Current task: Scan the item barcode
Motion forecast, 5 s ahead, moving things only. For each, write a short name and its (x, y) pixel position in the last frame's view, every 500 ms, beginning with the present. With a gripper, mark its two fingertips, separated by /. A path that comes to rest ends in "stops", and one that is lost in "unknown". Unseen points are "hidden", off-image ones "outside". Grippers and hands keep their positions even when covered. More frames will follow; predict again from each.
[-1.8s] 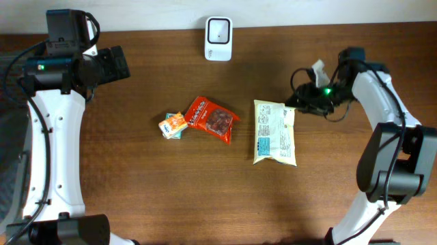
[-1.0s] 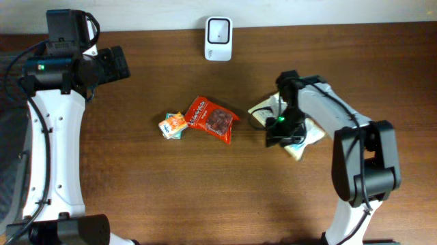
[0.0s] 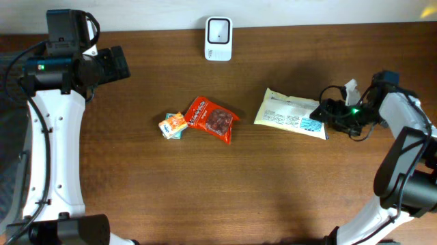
pale yellow snack bag: (292, 114) (284, 112) (280, 109) (280, 114) (274, 96) (267, 85) (281, 97) (296, 106) (298, 97) (284, 67) (270, 70)
right gripper: (310, 114)/(312, 118) (292, 108)/(294, 111) (294, 112)/(296, 114) (294, 110)/(296, 112) (291, 95)/(292, 98) (284, 81)/(286, 84) (291, 91)/(293, 93) (296, 99)/(299, 102) (291, 92)/(295, 95) (280, 68)/(284, 70) (267, 71)/(271, 74)

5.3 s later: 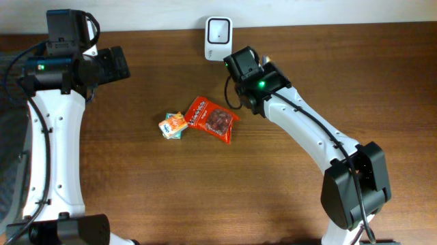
pale yellow snack bag: (262, 76) (260, 99) (258, 117) (258, 119) (257, 120) (257, 117) (255, 117) (254, 109) (242, 75) (230, 46) (234, 45)
right gripper: (259, 78)/(264, 80) (254, 83)/(264, 87) (250, 89)/(266, 98) (250, 99)/(277, 122) (252, 104)/(270, 118) (253, 100)/(261, 105) (256, 112)/(270, 118) (256, 107)/(261, 110) (244, 73)/(245, 75) (233, 44)/(235, 48) (228, 51)/(231, 53)

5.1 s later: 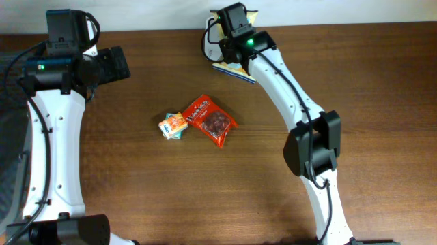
pale yellow snack bag: (235, 46) (232, 50) (236, 56) (237, 57) (243, 59) (300, 100) (334, 125) stops
right gripper: (227, 54)/(231, 56) (225, 59)/(229, 60) (227, 65)/(231, 67) (229, 65)/(233, 67) (234, 63)/(238, 65) (294, 92)/(304, 99) (316, 91)/(325, 102) (262, 80)/(266, 90) (202, 114)/(213, 125) (190, 126)/(205, 138) (192, 129)/(208, 142)

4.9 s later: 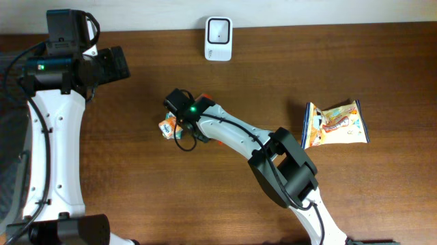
red snack packet: (210, 118) (214, 121) (218, 126) (222, 131) (222, 131) (226, 130) (227, 131) (223, 134) (216, 139) (215, 140) (213, 134)
right gripper: (189, 127)/(206, 141) (202, 130)/(215, 140) (220, 125)/(228, 133) (234, 119)/(237, 125) (217, 112)/(222, 118) (215, 120)/(225, 128) (229, 116)/(236, 124) (227, 120)/(235, 129) (202, 129)/(212, 139) (212, 121)/(220, 129) (212, 123)/(217, 128)

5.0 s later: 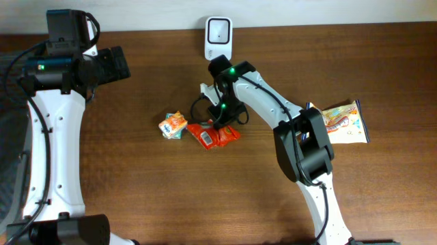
red snack packet: (213, 133) (231, 98) (253, 65) (251, 60) hidden hidden hidden (222, 12) (231, 19) (278, 53) (325, 88)
right gripper: (212, 123)/(217, 128) (236, 88)/(239, 91) (263, 58)/(264, 62) (257, 46)/(259, 49) (240, 19)/(244, 19) (231, 15)/(236, 15) (223, 10)/(227, 10) (217, 6)/(221, 6) (227, 12)/(231, 13) (280, 47)/(283, 48) (333, 81)/(335, 84)

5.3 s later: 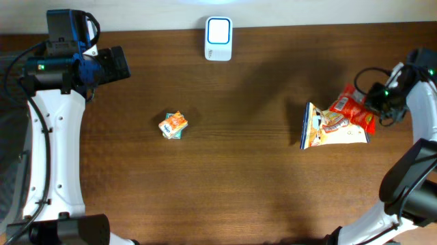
red snack packet: (354, 109) (375, 114) (385, 114) stops
small orange tissue pack: (173, 124) (173, 124) (173, 124) (173, 124) (173, 124) (179, 126) (201, 135) (204, 134) (205, 134) (206, 128) (208, 125)
right gripper: (365, 101)/(367, 105) (342, 92)/(354, 108) (271, 72)/(271, 83) (191, 98)/(192, 111) (179, 111)/(182, 122) (185, 116)/(190, 124) (208, 118)/(211, 124) (204, 117)/(208, 124) (176, 140)/(182, 151) (205, 125)/(211, 136) (223, 116)/(229, 127)

